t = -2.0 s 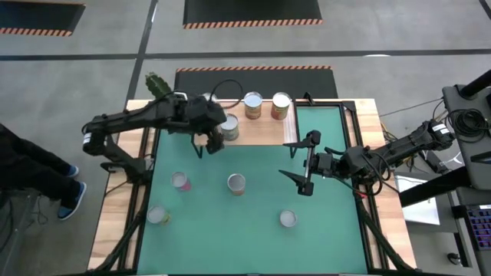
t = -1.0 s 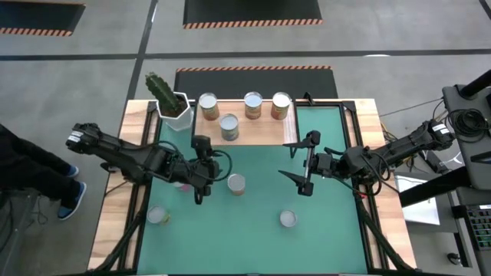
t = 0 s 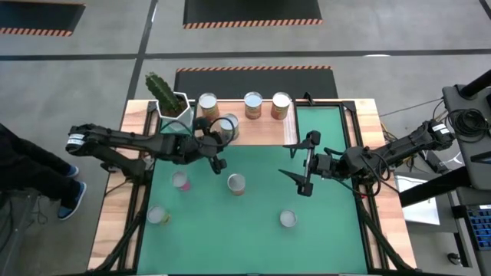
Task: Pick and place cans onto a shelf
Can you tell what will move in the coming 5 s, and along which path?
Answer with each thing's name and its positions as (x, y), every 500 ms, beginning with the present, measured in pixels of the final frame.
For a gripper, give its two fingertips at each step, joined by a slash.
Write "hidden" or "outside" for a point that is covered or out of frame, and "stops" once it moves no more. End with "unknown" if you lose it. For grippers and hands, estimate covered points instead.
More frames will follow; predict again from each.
blue-gray labeled can: (229, 126) (229, 122) (229, 120) (229, 119) (230, 118) (229, 115) stops
robot's left gripper: (228, 136)/(228, 136) (225, 127)/(225, 127) (222, 120)/(222, 120) (229, 133)/(229, 133) (231, 132)/(231, 132) (227, 124)/(227, 124) (230, 129)/(230, 129) (228, 110)/(228, 110) (226, 108)/(226, 108) (228, 136)/(228, 136) (215, 154)/(215, 154)
robot's right gripper: (279, 168)/(283, 147) (279, 168)/(283, 147) (279, 168)/(283, 147) (279, 168)/(283, 147) (279, 168)/(283, 147) (279, 168)/(283, 147) (279, 169)/(283, 147) (279, 168)/(283, 147) (279, 168)/(283, 147) (278, 163)/(283, 145) (263, 157)/(265, 149)

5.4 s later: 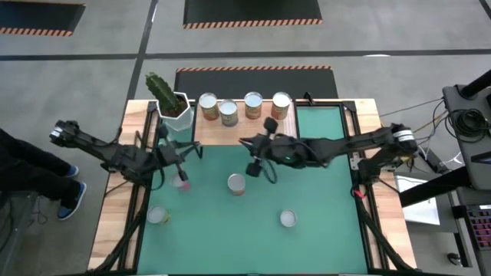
robot's right gripper: (240, 139)/(240, 139) (229, 132)/(229, 132) (231, 123)/(231, 123) (231, 119)/(231, 119) (229, 116)/(229, 116) (228, 113)/(228, 113) (229, 133)/(229, 133) (247, 177)/(247, 177) (251, 183)/(251, 183) (248, 191)/(249, 182) (246, 200)/(248, 185)

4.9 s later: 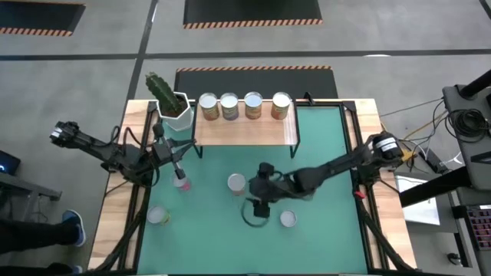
robot's left gripper: (196, 140)/(196, 140) (205, 152)/(205, 152) (219, 177)/(219, 177) (226, 177)/(226, 177) (228, 173)/(228, 173) (231, 177)/(231, 177) (230, 185)/(230, 185) stops
robot's right gripper: (246, 198)/(248, 183) (251, 196)/(256, 181) (253, 194)/(257, 182) (252, 193)/(252, 191) (242, 197)/(242, 197) (240, 191)/(240, 191) (246, 190)/(246, 190) (252, 189)/(252, 189) (252, 191)/(253, 187) (251, 195)/(256, 179) (244, 194)/(250, 179)

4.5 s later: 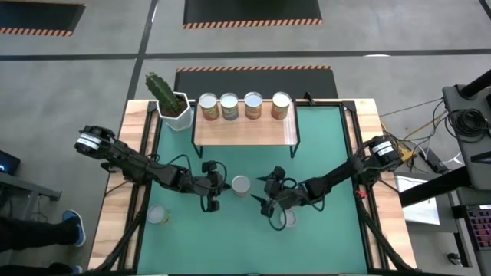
orange labeled can: (241, 186) (241, 186) (241, 188) (242, 189) (249, 176) (254, 144) (255, 130) stops
robot's left gripper: (230, 188)/(230, 188) (230, 185)/(230, 185) (232, 186)/(232, 186) (232, 186)/(232, 186) (226, 178)/(226, 178) (221, 172)/(221, 172) stops
robot's right gripper: (251, 195)/(256, 179) (244, 194)/(250, 179) (238, 195)/(242, 180) (238, 195)/(241, 181) (244, 189)/(247, 174) (249, 151)/(253, 136) (251, 136)/(255, 122) (250, 132)/(255, 119) (250, 134)/(256, 119) (250, 132)/(256, 116) (249, 127)/(255, 110)

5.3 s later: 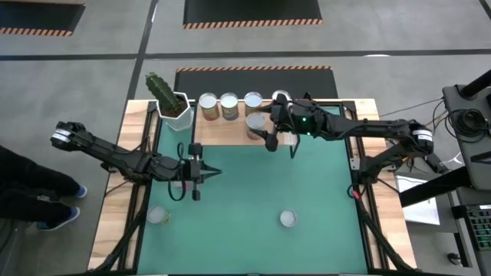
robot's left gripper: (222, 172)/(222, 172) (222, 170)/(222, 170) (222, 170)/(222, 170) (222, 170)/(222, 170) (222, 170)/(222, 170) (222, 170)/(222, 170) (222, 170)/(222, 170) (222, 170)/(222, 170) (218, 172)/(218, 172) (189, 178)/(189, 178) (181, 179)/(186, 186)
robot's right gripper: (249, 129)/(254, 111) (254, 148)/(255, 139) (257, 143)/(257, 143) (259, 136)/(260, 135) (260, 132)/(260, 132) (261, 130)/(261, 130) (258, 137)/(258, 137) (266, 176)/(266, 175) (273, 192)/(273, 192) stops

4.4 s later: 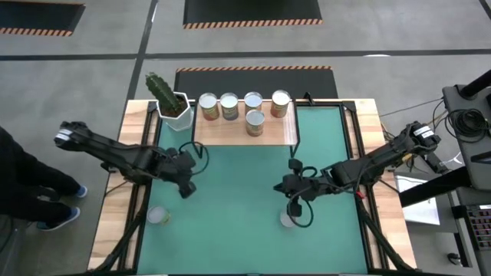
robot's left gripper: (192, 175)/(192, 175) (182, 179)/(185, 185) (177, 177)/(185, 188) (181, 173)/(187, 186) (211, 165)/(211, 182) (224, 158)/(224, 169) (214, 159)/(214, 160) (210, 157)/(210, 158) (210, 158)/(210, 158) (208, 157)/(208, 157) (200, 150)/(200, 151)
robot's right gripper: (273, 189)/(273, 189) (274, 190)/(274, 189) (274, 190)/(274, 189) (272, 169)/(272, 169) (266, 163)/(266, 163) (265, 158)/(265, 158) (264, 128)/(264, 128) (265, 107)/(265, 107) (258, 101)/(258, 101) (243, 98)/(243, 98) (230, 98)/(230, 98)

